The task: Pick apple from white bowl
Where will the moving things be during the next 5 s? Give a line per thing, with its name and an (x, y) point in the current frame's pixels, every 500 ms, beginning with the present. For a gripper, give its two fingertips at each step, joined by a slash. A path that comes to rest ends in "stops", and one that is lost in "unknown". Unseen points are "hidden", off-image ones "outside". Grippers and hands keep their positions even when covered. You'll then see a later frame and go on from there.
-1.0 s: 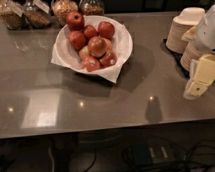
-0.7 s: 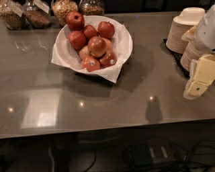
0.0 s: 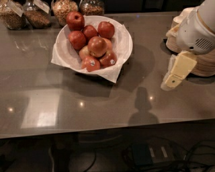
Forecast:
robot gripper: (164, 88)/(167, 35) (144, 79)/(153, 31) (126, 70)/(143, 27) (112, 65)/(131, 25) (100, 62)/(121, 25) (98, 62)/(119, 25) (96, 63)/(115, 27) (94, 59)/(109, 30) (91, 54)/(103, 34) (90, 54)/(101, 35) (90, 54)/(100, 36)

